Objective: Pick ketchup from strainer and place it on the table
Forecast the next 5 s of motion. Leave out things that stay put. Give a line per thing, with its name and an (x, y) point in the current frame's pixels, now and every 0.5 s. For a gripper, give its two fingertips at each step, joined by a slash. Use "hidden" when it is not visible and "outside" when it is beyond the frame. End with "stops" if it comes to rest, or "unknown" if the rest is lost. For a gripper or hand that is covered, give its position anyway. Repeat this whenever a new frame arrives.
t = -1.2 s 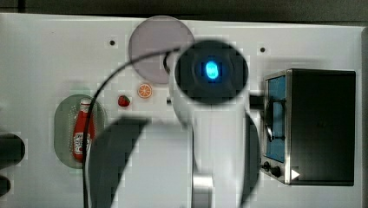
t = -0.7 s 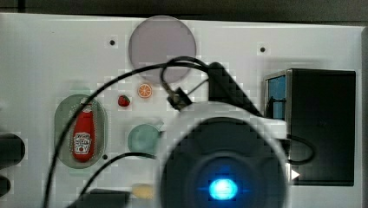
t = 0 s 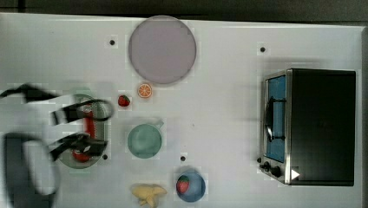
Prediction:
red ketchup bottle: (84, 132) (84, 132) (84, 132) (84, 132) (84, 132) (84, 131) (81, 130) (68, 127) (69, 113) (125, 86) hidden
gripper: (100, 143)/(67, 128) (47, 162)/(12, 158) (72, 158)/(43, 157) (92, 153)/(66, 154) (89, 145)/(63, 146) (93, 145)/(70, 144) (89, 142)/(72, 141) (72, 148)/(53, 144) (58, 134)/(36, 128) (112, 102)/(92, 93) (195, 90)/(175, 80)

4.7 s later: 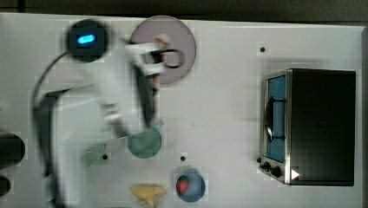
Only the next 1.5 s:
red ketchup bottle: (149, 75) hidden (213, 90) (200, 105)
gripper: (150, 93)/(130, 83) (219, 95)/(201, 84) (212, 109)/(196, 99) (201, 127)/(179, 117)

